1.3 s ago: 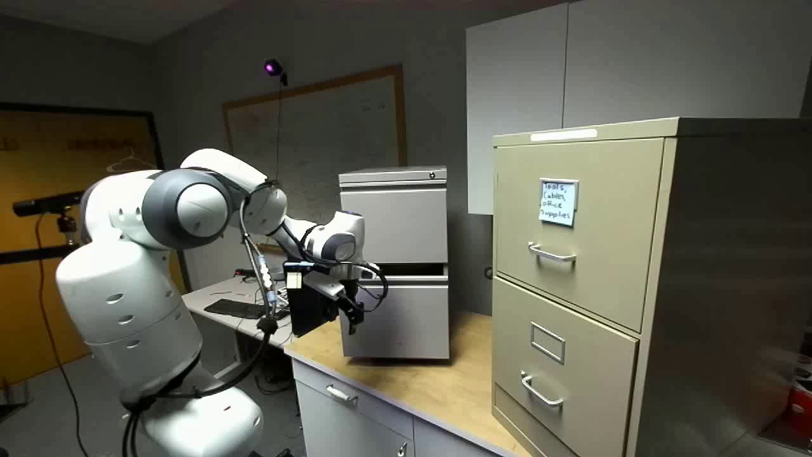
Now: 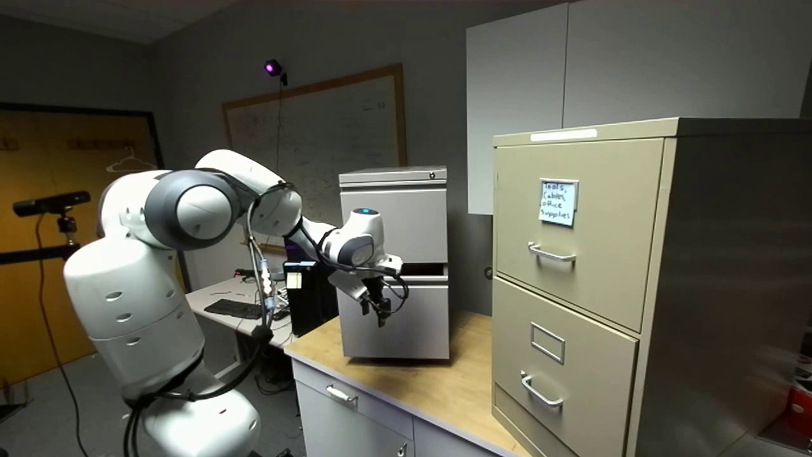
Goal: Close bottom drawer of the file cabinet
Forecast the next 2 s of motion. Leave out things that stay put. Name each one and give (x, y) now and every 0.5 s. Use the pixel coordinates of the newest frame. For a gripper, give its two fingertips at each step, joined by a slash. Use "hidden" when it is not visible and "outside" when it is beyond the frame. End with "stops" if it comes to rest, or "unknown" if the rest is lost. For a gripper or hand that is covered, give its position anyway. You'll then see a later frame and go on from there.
robot gripper: (381, 326)/(365, 314) (418, 315)/(400, 308) (444, 310)/(429, 306) (447, 312)/(442, 308) (438, 311)/(433, 306)

